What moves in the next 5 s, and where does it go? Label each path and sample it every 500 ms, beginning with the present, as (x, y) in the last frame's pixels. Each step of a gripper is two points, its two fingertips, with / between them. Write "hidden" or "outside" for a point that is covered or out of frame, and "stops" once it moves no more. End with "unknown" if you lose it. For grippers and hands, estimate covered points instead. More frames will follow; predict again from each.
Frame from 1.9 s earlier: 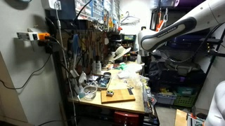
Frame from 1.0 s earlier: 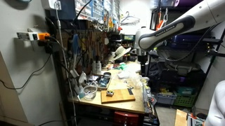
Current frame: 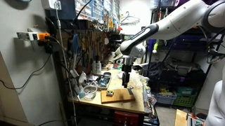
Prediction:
gripper: (124, 86)/(126, 88) (120, 86)/(122, 88) (119, 85)/(119, 85) (114, 88)/(112, 88) (112, 90)/(109, 91) (112, 91)/(109, 92) (111, 91)/(108, 93) (111, 92)/(108, 94) (110, 94)/(108, 95) (109, 90)/(108, 91) (109, 86)/(107, 88)

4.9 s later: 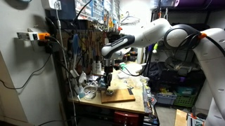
gripper: (109, 86)/(107, 88) (111, 88)/(108, 90) (113, 90)/(110, 93) (111, 91)/(109, 93) (108, 92)/(106, 93) (106, 91)/(106, 91) (108, 90)/(108, 90) (109, 89)/(108, 92) (109, 86)/(109, 92) stops

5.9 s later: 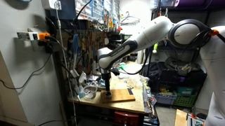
small yellow and silver tape measure: (109, 95) (109, 95) (109, 95) (109, 95) (108, 95) (108, 94) (107, 91) (109, 92) (110, 91) (111, 91) (112, 90)
gripper: (109, 88)/(109, 94) (108, 90)/(109, 95) (108, 92)/(109, 96) (107, 93)/(109, 97) (107, 95)/(108, 99) (107, 98)/(107, 99) (106, 94)/(107, 96) (109, 94)/(109, 97) (113, 90)/(112, 93) stops

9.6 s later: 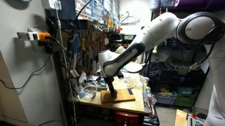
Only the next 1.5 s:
gripper: (111, 90)/(113, 96) (110, 88)/(112, 95) (116, 85)/(116, 91) (133, 80)/(130, 85)

